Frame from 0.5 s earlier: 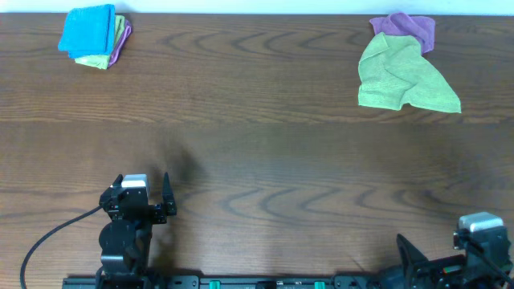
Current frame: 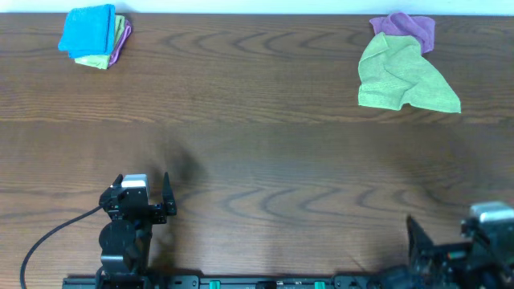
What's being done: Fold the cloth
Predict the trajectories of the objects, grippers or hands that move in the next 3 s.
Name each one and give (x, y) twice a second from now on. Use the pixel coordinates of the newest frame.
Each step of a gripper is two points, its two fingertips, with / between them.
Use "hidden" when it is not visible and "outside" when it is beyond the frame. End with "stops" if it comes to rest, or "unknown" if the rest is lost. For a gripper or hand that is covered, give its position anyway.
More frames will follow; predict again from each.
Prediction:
robot's right gripper: (408, 217)/(469, 209) (378, 192)/(429, 188) (366, 203)/(412, 200) (358, 207)/(400, 203) (354, 207)/(396, 201) stops

